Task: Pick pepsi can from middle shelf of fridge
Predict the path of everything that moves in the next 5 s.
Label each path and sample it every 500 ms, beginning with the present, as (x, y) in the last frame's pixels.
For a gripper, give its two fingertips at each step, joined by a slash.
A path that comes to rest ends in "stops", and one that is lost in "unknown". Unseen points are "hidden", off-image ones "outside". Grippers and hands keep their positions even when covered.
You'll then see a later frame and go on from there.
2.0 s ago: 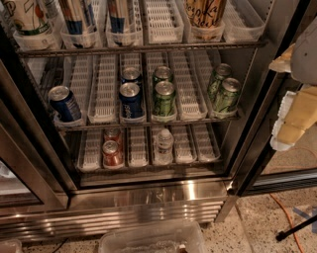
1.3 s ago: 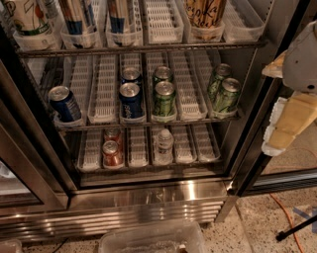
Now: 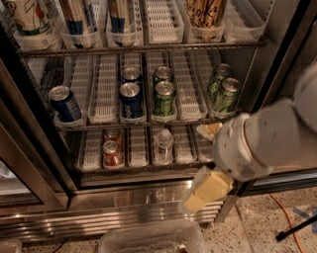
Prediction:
robot gripper: (183, 210)/(198, 128) (167, 216)/(187, 137) (161, 218)/(183, 140) (148, 207)/(180, 136) (124, 195)/(170, 133) (113, 181)/(164, 123) (105, 179)/(156, 119) (89, 187)/(142, 124) (73, 194)/(127, 130) (57, 195)/(115, 133) (44, 181)/(108, 130)

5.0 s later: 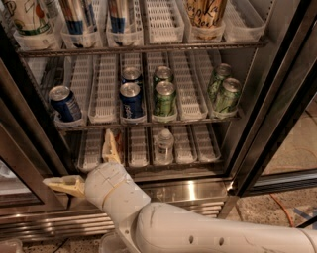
robot gripper: (44, 181)/(108, 130) (50, 175)/(115, 128) (50, 170)/(115, 127) (51, 160)/(111, 123) (52, 149)/(106, 120) (53, 142)/(101, 117) (56, 139)/(98, 117) (57, 138)/(98, 117) (57, 136)/(97, 115) (54, 131)/(92, 109) (51, 126)/(87, 104)

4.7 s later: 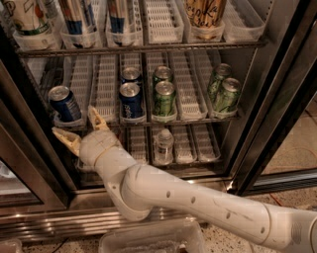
robot gripper: (54, 129)/(91, 107) (50, 124)/(86, 103) (47, 120)/(81, 98) (48, 115)/(81, 95) (49, 113)/(80, 94) (50, 111)/(78, 94) (50, 110)/(77, 94) (49, 111)/(79, 94) (46, 115)/(84, 92) (45, 106)/(77, 90) (45, 105)/(75, 89)

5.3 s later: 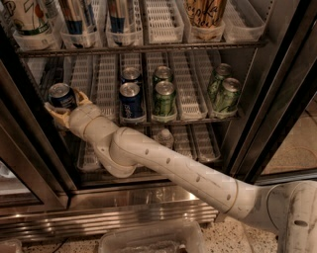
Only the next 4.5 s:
blue pepsi can: (65, 101) (65, 100) (66, 98) (67, 94) (69, 95) (74, 107) (82, 124) (85, 132) (88, 141) (88, 146)
robot gripper: (46, 104)/(74, 89) (46, 103)/(74, 89) (47, 102)/(75, 86) (48, 99)/(78, 82) (49, 100)/(77, 81) (54, 114)/(82, 92) (62, 133)/(90, 110) (67, 144)/(93, 118) (71, 154)/(96, 127) (70, 160)/(97, 133)

